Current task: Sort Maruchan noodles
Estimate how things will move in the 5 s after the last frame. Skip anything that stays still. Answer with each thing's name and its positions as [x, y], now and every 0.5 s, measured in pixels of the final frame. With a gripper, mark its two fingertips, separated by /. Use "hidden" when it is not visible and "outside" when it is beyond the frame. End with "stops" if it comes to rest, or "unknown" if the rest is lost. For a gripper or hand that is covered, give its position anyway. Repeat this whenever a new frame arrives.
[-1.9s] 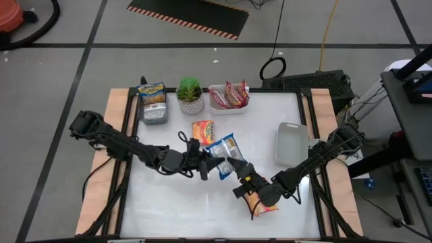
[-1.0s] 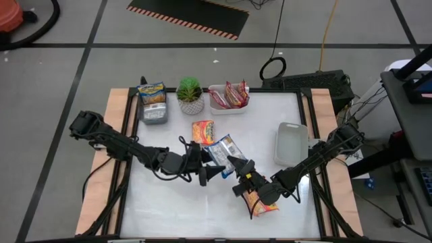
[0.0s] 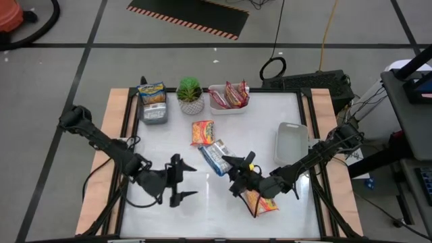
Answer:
blue noodle packet: [217, 157] [208, 162] [207, 173] [209, 179] [209, 178] [210, 177] [210, 177] [210, 177] [210, 176] [203, 167] [182, 133]
robot's left gripper: [198, 169]/[199, 191] [192, 188]/[188, 211] [188, 189]/[185, 214] [196, 171]/[197, 194] [202, 169]/[203, 191] [204, 164]/[206, 184] [204, 169]/[205, 181] [204, 175]/[204, 180] [203, 174]/[203, 179] [196, 164]/[196, 169] [176, 130]/[177, 135]
robot's right gripper: [221, 161]/[223, 156] [212, 165]/[214, 159] [211, 177]/[211, 170] [214, 183]/[214, 176] [213, 180]/[213, 174] [213, 181]/[213, 174] [213, 180]/[213, 174] [213, 178]/[213, 172] [217, 177]/[217, 164] [241, 167]/[242, 153] [249, 165]/[252, 150]

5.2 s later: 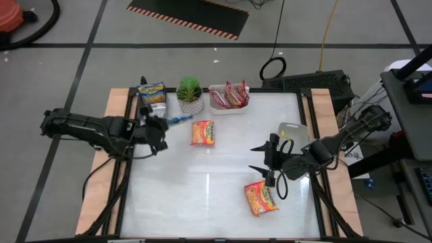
blue noodle packet: [174, 122] [162, 110] [154, 104] [153, 107] [153, 110] stops
robot's left gripper: [168, 120]/[170, 125] [153, 105]/[155, 110] [145, 105]/[147, 110] [149, 102]/[150, 106] [147, 101]/[150, 108] [148, 105]/[153, 118] [166, 116]/[172, 129] [179, 134]/[184, 149] [181, 139]/[185, 155] [183, 150]/[187, 166] [183, 152]/[187, 166]
robot's right gripper: [249, 165]/[251, 150] [248, 164]/[250, 149] [248, 164]/[251, 150] [248, 164]/[250, 149] [248, 164]/[251, 149] [248, 165]/[251, 151] [239, 161]/[242, 147] [219, 158]/[222, 145] [206, 155]/[208, 144] [206, 146]/[207, 138] [210, 146]/[211, 142]

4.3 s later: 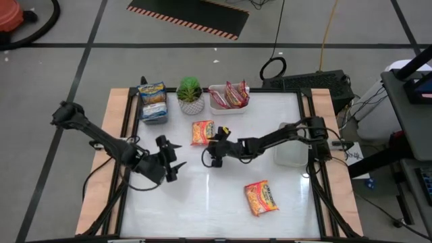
orange noodle packet: [203, 133] [205, 136] [206, 139] [209, 148] [218, 173] [226, 177] [226, 177] [226, 177] [226, 177] [224, 178] [222, 178]
robot's left gripper: [182, 146]/[186, 161] [183, 152]/[187, 166] [183, 152]/[187, 167] [184, 152]/[188, 167] [192, 150]/[196, 166] [197, 151]/[200, 166] [197, 163]/[198, 177] [196, 166]/[197, 180] [198, 167]/[200, 182] [201, 167]/[202, 182] [204, 165]/[206, 179]
robot's right gripper: [206, 148]/[208, 140] [207, 146]/[208, 141] [214, 146]/[215, 144] [215, 158]/[215, 158] [232, 181]/[232, 181] [235, 175]/[235, 171] [231, 163]/[234, 158] [235, 163]/[234, 156] [238, 165]/[236, 158] [234, 166]/[233, 164] [228, 162]/[228, 162]

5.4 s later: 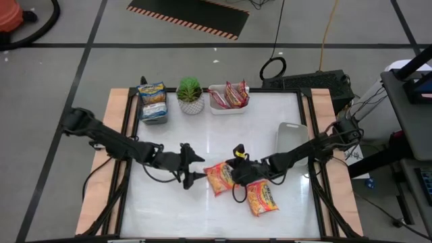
orange noodle packet: [221, 178] [217, 177] [217, 174] [216, 171] [217, 171] [220, 171] [221, 171] [220, 171] [223, 165] [246, 143] [263, 139]
robot's left gripper: [205, 161]/[207, 175] [208, 168]/[208, 183] [212, 166]/[213, 182] [213, 166]/[215, 174] [213, 169]/[214, 175] [212, 167]/[213, 174] [214, 168]/[214, 175] [214, 168]/[214, 175] [212, 167]/[212, 181] [202, 156]/[203, 173] [202, 155]/[202, 173]
robot's right gripper: [226, 161]/[226, 161] [220, 167]/[220, 167] [219, 164]/[219, 164] [218, 161]/[218, 161] [220, 168]/[220, 164] [226, 178]/[227, 167] [224, 173]/[226, 160] [224, 173]/[224, 165] [227, 168]/[227, 162] [253, 142]/[254, 137] [281, 133]/[283, 128]

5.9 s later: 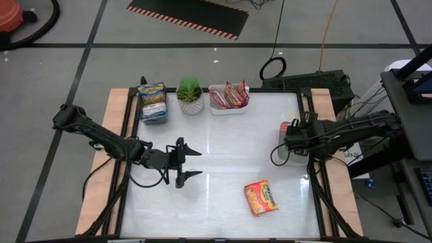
orange noodle packet: [294, 132] [290, 132] stops
light grey plastic bin: [293, 144] [289, 144] [285, 145] stops
robot's left gripper: [202, 155]/[203, 172] [202, 155]/[202, 172] [202, 155]/[202, 172] [202, 156]/[202, 173] [202, 156]/[202, 173] [208, 164]/[206, 181] stops
robot's right gripper: [301, 131]/[302, 127] [292, 133]/[294, 128] [285, 130]/[287, 126] [285, 129]/[287, 124] [286, 125]/[290, 117] [266, 148]/[268, 141] [268, 195]/[270, 186] [284, 221]/[288, 213] [280, 211]/[283, 203] [276, 207]/[278, 202] [274, 196]/[274, 196]

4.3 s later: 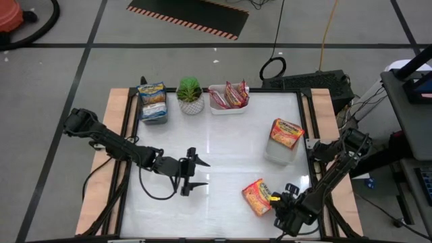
orange noodle packet: [259, 197] [256, 195] [252, 192] [248, 187] [243, 180] [239, 178] [234, 179] [233, 182] [231, 179] stops
robot's left gripper: [210, 166]/[208, 184] [209, 166]/[207, 183] [210, 178]/[205, 193] [216, 177]/[211, 194] [224, 172]/[221, 188] [229, 173]/[226, 189] [236, 176]/[234, 190] [233, 180]/[233, 186] [232, 176]/[231, 181] stops
robot's right gripper: [277, 209]/[280, 202] [274, 202]/[274, 201] [265, 189]/[265, 189] [255, 177]/[255, 177] [252, 172]/[252, 172] [249, 170]/[249, 170] [240, 170]/[240, 170] [243, 175]/[244, 173] [231, 187]/[235, 175] [229, 183]/[232, 168] [232, 182]/[235, 169]

